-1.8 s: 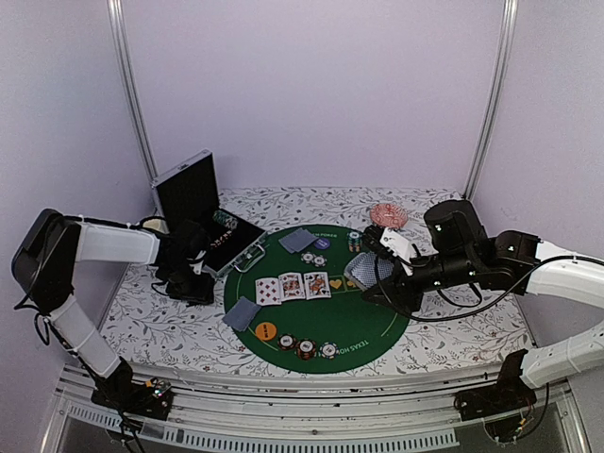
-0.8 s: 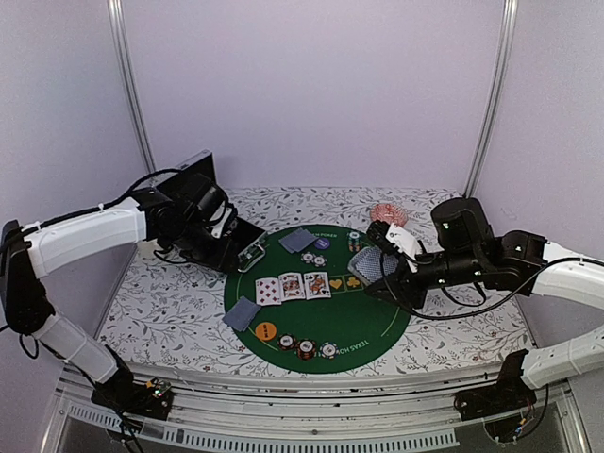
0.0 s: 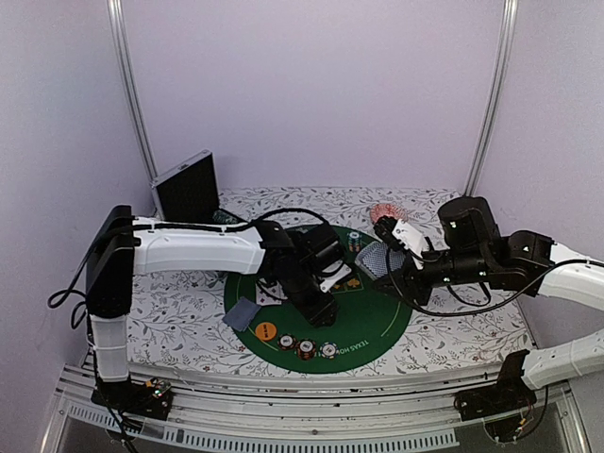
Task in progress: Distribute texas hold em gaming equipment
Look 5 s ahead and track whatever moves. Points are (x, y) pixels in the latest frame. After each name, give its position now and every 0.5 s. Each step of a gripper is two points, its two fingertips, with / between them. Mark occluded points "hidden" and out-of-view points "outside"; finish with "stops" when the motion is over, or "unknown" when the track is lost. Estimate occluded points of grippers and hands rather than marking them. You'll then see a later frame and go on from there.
blue-backed card deck: (378, 260) (392, 259) (399, 260) (391, 262) (381, 264) (359, 269) (352, 270) (351, 270) (350, 270) (351, 270) (356, 269)
blue-backed playing card: (379, 259) (393, 257) (400, 258) (392, 260) (382, 262) (360, 267) (352, 268) (349, 267) (346, 266) (342, 263) (334, 256)
left gripper: (318, 327)/(335, 321) (333, 347)/(352, 339) (341, 348)/(363, 339) (322, 318)/(346, 307) (305, 284)/(331, 271) (329, 277)/(346, 266) (335, 279)/(350, 267) (333, 274)/(345, 264) (331, 267)/(339, 260) (329, 260)/(334, 256) (323, 254)/(327, 250)
right gripper: (376, 282)/(381, 264) (389, 279)/(396, 263) (394, 281)/(403, 264) (388, 284)/(396, 266) (378, 287)/(385, 268) (352, 291)/(363, 274) (343, 292)/(356, 275) (343, 293)/(355, 275) (343, 293)/(355, 275) (344, 292)/(356, 274) (349, 291)/(361, 273)

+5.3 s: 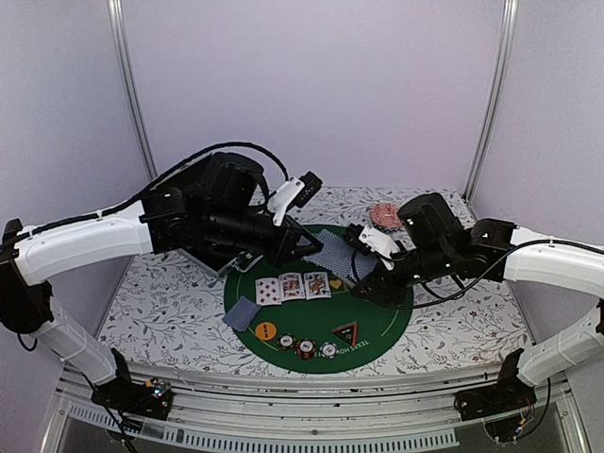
blue-backed card deck: (359, 269) (361, 262) (364, 262) (367, 262) stops
blue-backed playing card: (329, 252) (300, 224) (315, 243) (331, 262) (344, 280) (346, 285) (343, 283) stops
blue-backed playing card: (357, 266) (362, 261) (365, 260) (368, 260) stops
left gripper: (319, 250)/(323, 246) (286, 222)/(289, 218) (304, 239)/(307, 236) (321, 256)/(325, 254) (336, 272)/(340, 270) (337, 280)/(343, 278) (333, 284)/(345, 281) (330, 285)/(347, 281) (326, 284)/(347, 280) (322, 273)/(344, 266) (309, 246)/(331, 231)
right gripper: (352, 290)/(363, 273) (358, 285)/(366, 267) (361, 285)/(369, 267) (364, 284)/(372, 266) stops

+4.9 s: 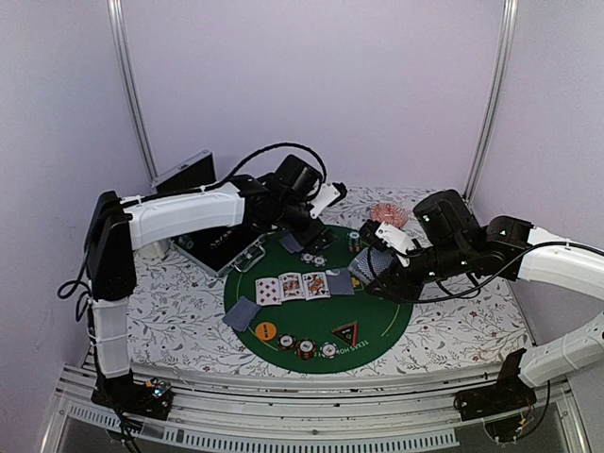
blue-backed playing card: (371, 263) (371, 263) (371, 263) (371, 263) (372, 262) (372, 262) (372, 262) (372, 261) (372, 260) (368, 255) (352, 239)
left gripper: (313, 252)/(334, 237) (315, 255)/(344, 240) (336, 269)/(365, 253) (349, 270)/(372, 254) (348, 266)/(370, 252) (348, 267)/(370, 254) (354, 267)/(372, 256) (359, 262)/(372, 254) (360, 255)/(367, 250) (358, 247)/(363, 244) (341, 233)/(345, 229)

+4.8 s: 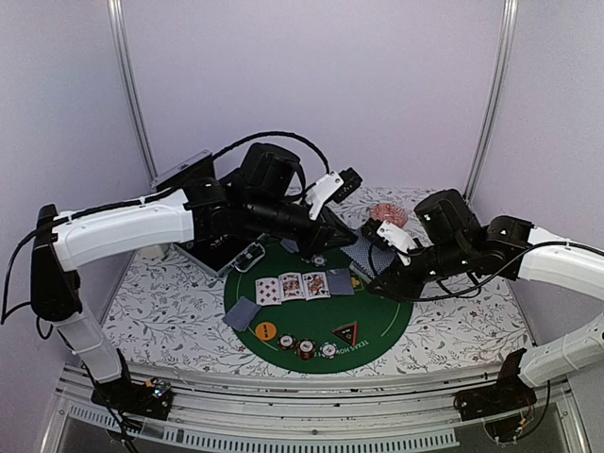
blue-backed playing card: (362, 248) (329, 218) (339, 242) (358, 276) (361, 281) (363, 282) (363, 280) (363, 282) stops
left gripper: (354, 242)/(358, 238) (314, 213)/(318, 209) (330, 236)/(334, 232) (352, 269)/(357, 266) (351, 273)/(356, 270) (352, 281)/(358, 278) (351, 284)/(359, 281) (349, 286)/(361, 282) (344, 288)/(362, 285) (333, 294)/(356, 288) (332, 300)/(355, 295)

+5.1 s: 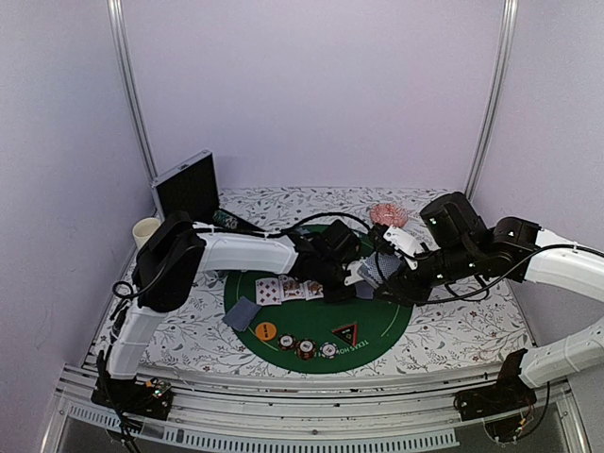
left gripper: (332, 302)/(355, 297) (332, 302)/(355, 298) (332, 301)/(355, 296) (333, 302)/(357, 297) (336, 302)/(359, 297) (339, 302)/(364, 297) (342, 303)/(369, 299) (350, 309)/(375, 302) (354, 309)/(377, 301) (354, 308)/(377, 300) (335, 290)/(362, 280)

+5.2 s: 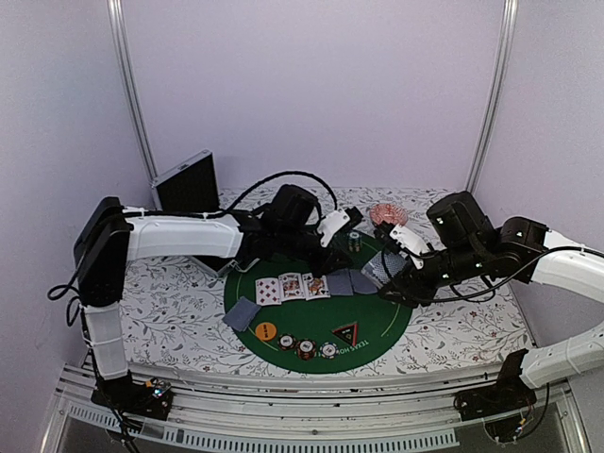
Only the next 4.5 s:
blue-backed card deck: (384, 268) (381, 286) (384, 317) (386, 332) stops
left gripper: (323, 275)/(352, 263) (262, 240)/(281, 225) (233, 243)/(253, 227) (216, 243)/(237, 226) (213, 243)/(235, 225) stops
right gripper: (379, 293)/(388, 273) (374, 308)/(381, 290) (374, 329)/(384, 316) (367, 340)/(386, 327) (357, 339)/(385, 325) (354, 338)/(384, 323) (356, 337)/(385, 322) (359, 336)/(386, 321) (362, 334)/(387, 320) (364, 333)/(388, 320)

